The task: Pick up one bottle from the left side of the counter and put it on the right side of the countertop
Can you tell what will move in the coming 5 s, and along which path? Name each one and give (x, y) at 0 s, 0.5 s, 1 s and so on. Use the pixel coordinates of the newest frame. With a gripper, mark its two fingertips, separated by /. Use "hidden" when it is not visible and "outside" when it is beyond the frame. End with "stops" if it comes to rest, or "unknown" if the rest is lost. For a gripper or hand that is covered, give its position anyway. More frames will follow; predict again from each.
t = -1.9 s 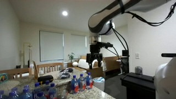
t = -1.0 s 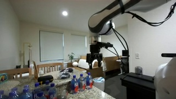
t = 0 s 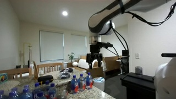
gripper: (99, 67)/(91, 69) (99, 67)/(91, 69) (98, 67)/(90, 69) (90, 60)/(81, 61) (75, 61)/(63, 63) (70, 63)/(58, 66) (65, 67)/(52, 70) (56, 82)/(41, 85) (52, 89)/(36, 91) (45, 93)/(30, 95) (46, 96)/(39, 97)

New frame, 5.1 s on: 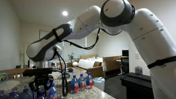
Fiji water bottle with blue cap: (42, 97) (42, 97) (43, 95) (56, 83) (72, 67) (75, 66) (82, 66) (93, 63) (98, 64) (96, 69) (96, 71)
gripper: (46, 96)/(39, 97) (45, 96)/(39, 97) (46, 92)/(40, 94) (57, 73)/(52, 74) (75, 59)/(72, 60) (77, 59)/(73, 60) (83, 59)/(80, 59) (95, 56)/(93, 57) (99, 57)/(97, 57) (97, 63)/(95, 64) (98, 66)/(96, 66)

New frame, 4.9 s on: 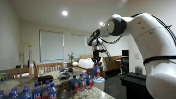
Fiji water bottle with blue cap: (97, 71) (96, 73) (94, 74) (92, 75) (91, 76) (91, 75) (91, 76) (91, 76) (91, 78) (92, 79) (92, 80)
gripper: (98, 65)/(96, 66) (97, 67)/(94, 68) (95, 70)/(93, 71) (94, 71)/(92, 71) (92, 70)/(90, 70) (92, 69)/(90, 70) (92, 70)/(90, 71) (92, 71)/(90, 71) (93, 72)/(90, 73) (93, 72)/(90, 73) (93, 69)/(87, 71)

